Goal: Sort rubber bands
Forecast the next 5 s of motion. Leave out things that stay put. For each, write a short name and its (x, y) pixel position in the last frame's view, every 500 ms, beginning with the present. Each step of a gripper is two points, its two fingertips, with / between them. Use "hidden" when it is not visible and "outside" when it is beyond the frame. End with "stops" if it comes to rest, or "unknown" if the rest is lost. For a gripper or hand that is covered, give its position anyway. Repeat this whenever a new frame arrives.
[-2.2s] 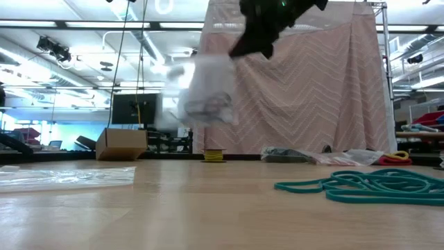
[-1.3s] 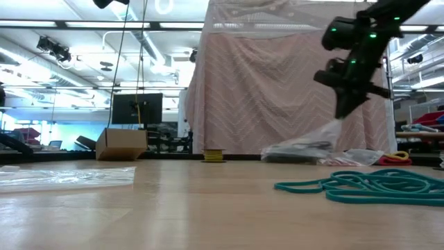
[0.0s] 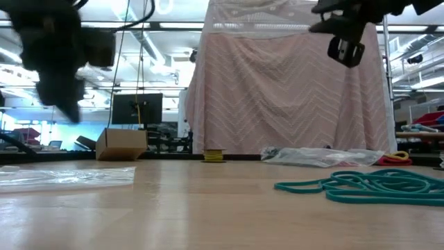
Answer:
empty clear zip bag: (61, 178) (67, 180) (81, 183) (94, 184) (94, 184) (88, 185) (99, 169) (179, 87) (240, 29) (244, 25) (243, 20)
robot's left gripper: (77, 118)/(76, 108) (10, 153)/(4, 151) outside (46, 136)/(46, 136) (43, 152)/(44, 147) outside outside (131, 45)/(131, 45) (191, 14)/(190, 14) outside (200, 1)/(199, 0)
robot's right gripper: (312, 14)/(309, 28) (330, 33)/(327, 48) (330, 34)/(327, 48) (325, 30)/(321, 45) (321, 37)/(318, 51) (323, 40)/(320, 53) (321, 39)/(318, 52) outside outside outside outside

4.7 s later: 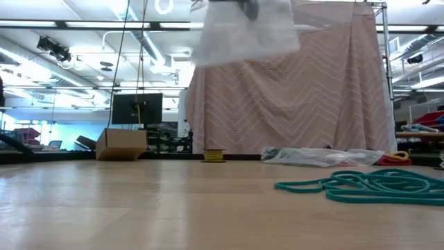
empty clear zip bag: (243, 23) (242, 17) (241, 12) (241, 8) (245, 8) (250, 10) (251, 12) (249, 13) (247, 14) (243, 12) (240, 12)

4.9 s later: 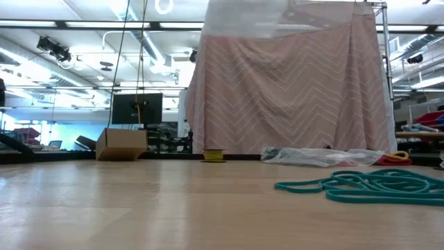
empty clear zip bag: (239, 12) (243, 12) (244, 12) (218, 12) (192, 11) (185, 12) (181, 12) (190, 15) (203, 8) (223, 17) (229, 31)
robot's left gripper: outside outside outside outside outside outside outside outside outside outside (208, 0)/(208, 0)

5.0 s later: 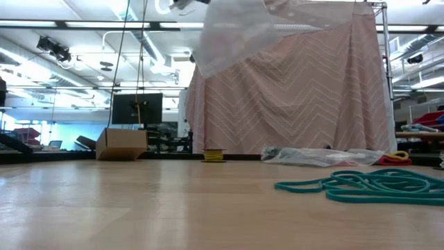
empty clear zip bag: (229, 31) (228, 30) (218, 10) (218, 9) (218, 8) (227, 13) (232, 19) (234, 28) (232, 33) (230, 34) (230, 36)
robot's left gripper: (208, 0)/(208, 0) (219, 5)/(219, 5) outside outside outside outside outside (224, 7)/(224, 7) (225, 8)/(225, 8) stops
robot's right gripper: outside (217, 8)/(217, 9) (214, 11)/(214, 11) outside outside outside outside outside outside (227, 8)/(227, 8) (228, 12)/(228, 12)

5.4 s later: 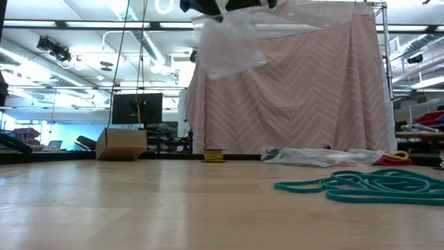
empty clear zip bag: (228, 42) (225, 45) (223, 44) (220, 43) (218, 42) (213, 44) (208, 45) (200, 43) (173, 58) (196, 69) (201, 55)
robot's left gripper: (221, 21)/(221, 21) (222, 22)/(222, 22) (224, 20)/(224, 20) (228, 14)/(228, 14) (218, 24)/(218, 24) (215, 15)/(215, 15) (200, 27)/(200, 27) (187, 23)/(187, 23) (172, 31)/(172, 31) (190, 43)/(189, 43) (200, 26)/(199, 26)
robot's right gripper: (227, 10)/(227, 10) (227, 11)/(227, 11) (228, 15)/(228, 15) (222, 21)/(222, 21) (221, 33)/(221, 33) (224, 46)/(224, 46) (221, 38)/(221, 38) (238, 38)/(238, 38) (244, 6)/(244, 6) outside (227, 4)/(226, 17)

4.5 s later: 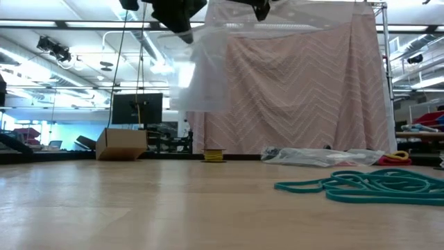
empty clear zip bag: (196, 69) (201, 55) (214, 54) (223, 57) (228, 54) (229, 52) (230, 51) (231, 49) (231, 47) (230, 48) (226, 54)
robot's left gripper: (190, 43)/(189, 43) (200, 26)/(199, 26) (207, 24)/(207, 24) (224, 27)/(224, 26) (222, 28)/(222, 28) (234, 9)/(234, 8) (235, 21)/(235, 21) (231, 31)/(231, 31) (232, 29)/(232, 28) (232, 28)/(232, 28) (222, 38)/(222, 38)
robot's right gripper: outside (227, 4)/(226, 17) outside/(222, 2) (228, 13)/(229, 16) (226, 6)/(226, 10) (234, 26)/(234, 27) (233, 24)/(233, 24) (232, 16)/(232, 16) (232, 13)/(232, 13) (232, 14)/(232, 14) (237, 3)/(236, 11)

